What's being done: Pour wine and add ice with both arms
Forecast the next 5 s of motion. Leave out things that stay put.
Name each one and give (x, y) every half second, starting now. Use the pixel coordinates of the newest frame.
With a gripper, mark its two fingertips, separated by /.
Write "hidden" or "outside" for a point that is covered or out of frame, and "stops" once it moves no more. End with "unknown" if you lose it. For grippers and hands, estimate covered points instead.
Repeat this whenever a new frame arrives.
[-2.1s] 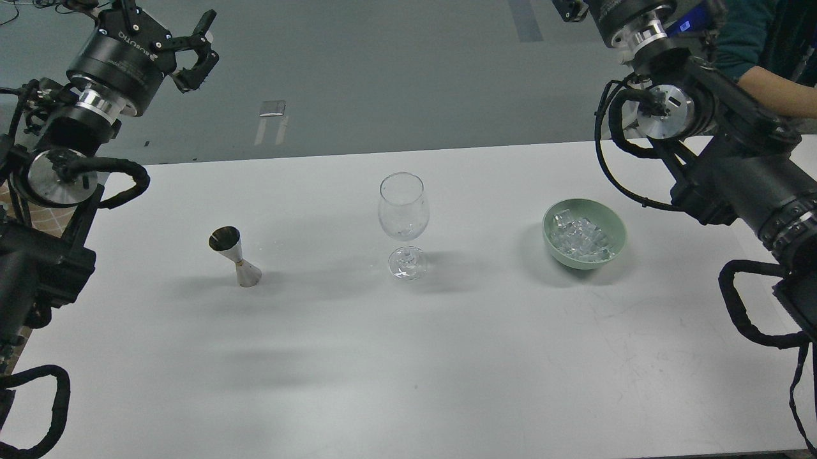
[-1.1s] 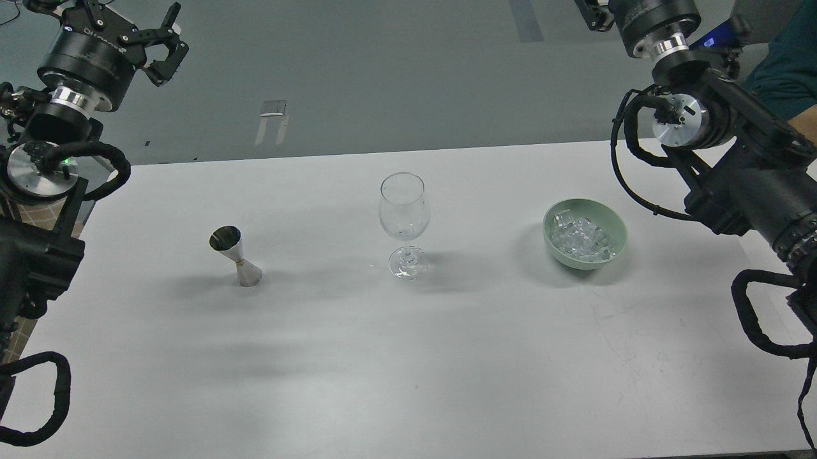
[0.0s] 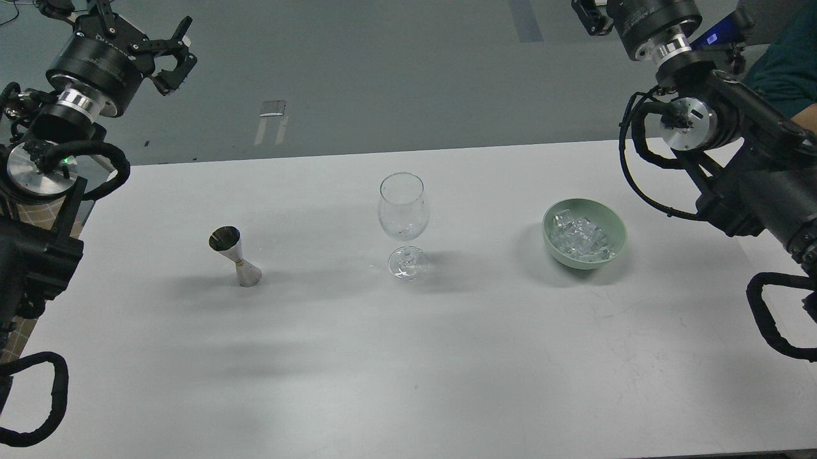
robot's left gripper: outside/(185, 16) outside outside (105, 1)/(177, 53) (50, 175)/(127, 203) (103, 260)/(172, 275) (157, 283)/(217, 296) (193, 271)/(248, 283) (204, 255)/(257, 266) (223, 244)/(262, 253) (229, 243)/(251, 248)

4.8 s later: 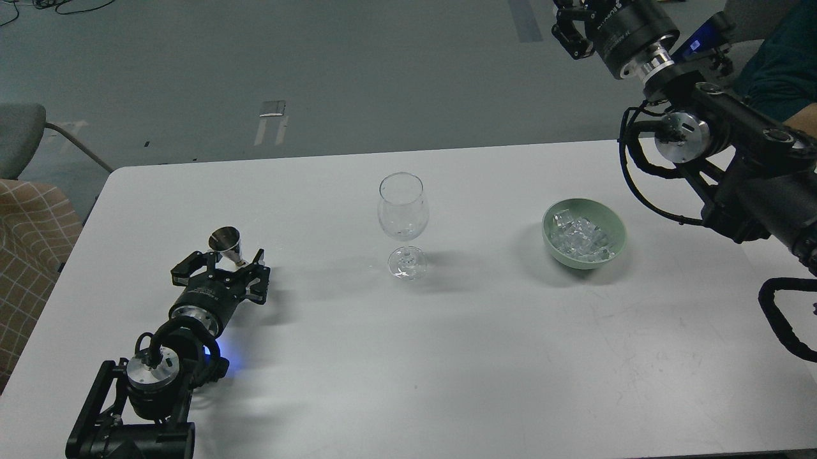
steel jigger: (236, 256) (234, 241) (233, 226) (245, 169) (299, 148) (334, 167) (342, 169) (351, 176) (357, 181) (359, 182) (363, 180)
robot's left gripper: (229, 244)/(254, 249) (237, 241)/(246, 243) (236, 230)/(239, 230) (251, 165)/(254, 166) (307, 144)/(310, 145) (339, 164)/(342, 166) (342, 164)/(345, 166) (351, 169)/(354, 172) (355, 175)/(358, 178) (355, 170)/(357, 174) (360, 170)/(362, 173)

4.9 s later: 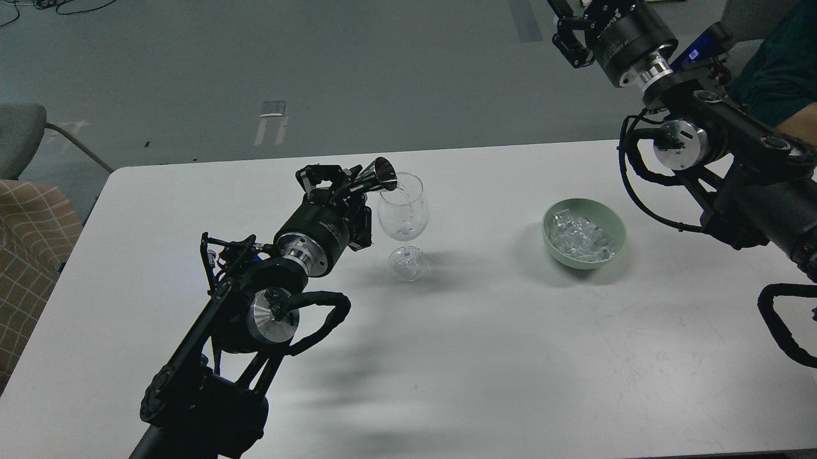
steel jigger: (364, 181) (361, 175) (359, 166) (362, 155) (362, 152) (348, 152) (344, 150) (293, 137) (249, 200) (244, 237) (246, 246)
robot's left gripper: (360, 170)/(362, 174) (354, 163)/(356, 167) (349, 147)/(351, 151) (355, 136)/(357, 141) (360, 131)/(362, 136) (341, 130)/(342, 135) (345, 131)/(346, 136) (289, 128)/(297, 134) (240, 201)/(258, 208) (237, 226)/(258, 234) (236, 228)/(261, 238)

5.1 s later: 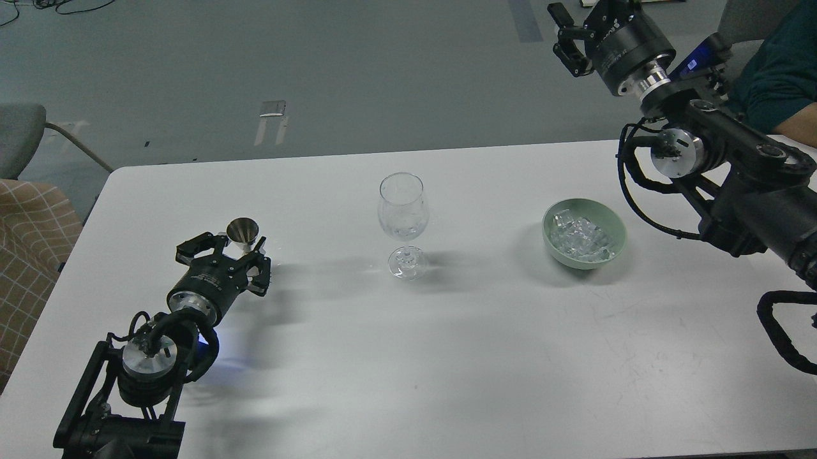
robot's left gripper: (234, 228)/(262, 240) (230, 228)/(265, 243) (209, 231)/(258, 252) (183, 258)/(234, 282) (70, 216)/(134, 246) outside/(47, 96) outside/(174, 48) outside/(192, 53) outside/(206, 54) (171, 0)/(213, 56) (169, 2)/(211, 58)
robot's right gripper: outside/(555, 7) outside/(555, 7) outside/(556, 6) outside/(557, 9) outside outside outside (575, 33)/(596, 58) (631, 183)/(669, 158) (604, 220)/(624, 206) (591, 232)/(610, 217)

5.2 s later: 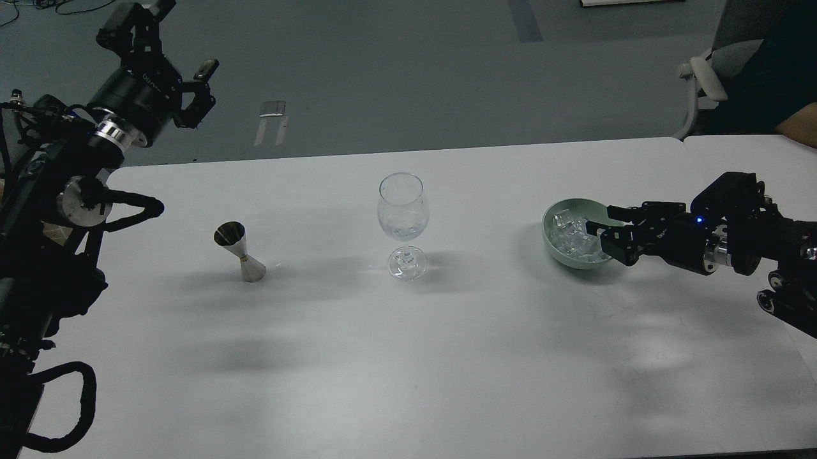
clear ice cube: (578, 233) (578, 233) (578, 233) (580, 233) (580, 230) (591, 211) (596, 160) (510, 124) (415, 119) (400, 132) (386, 168)
robot's right gripper: (589, 232)/(608, 218) (571, 237)/(590, 223) (574, 238)/(594, 224) (572, 245)/(587, 234) (572, 244)/(583, 235) (584, 230)/(586, 229) (595, 159)/(597, 157) (500, 130)/(501, 128) (409, 130)/(410, 127) (399, 149)/(401, 146) (386, 174)/(390, 169)

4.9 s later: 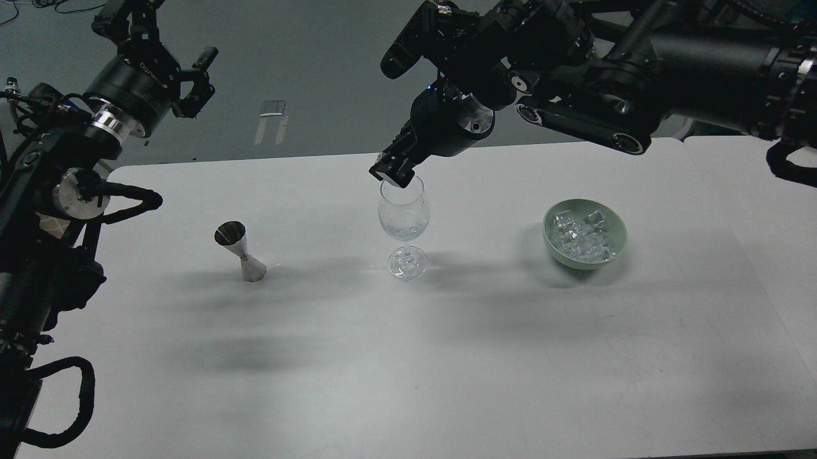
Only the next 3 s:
clear ice cube: (383, 167) (401, 175) (408, 186) (402, 198) (403, 224) stops
robot's left gripper: outside/(210, 46) outside/(209, 46) outside/(209, 45) outside/(208, 45) outside/(207, 45) outside/(208, 46) outside/(236, 30)
robot's right gripper: (385, 174)/(388, 168) (405, 176)/(409, 170) (415, 187)/(419, 181) (402, 194)/(409, 182) (392, 193)/(406, 171) (358, 42)/(407, 26) outside

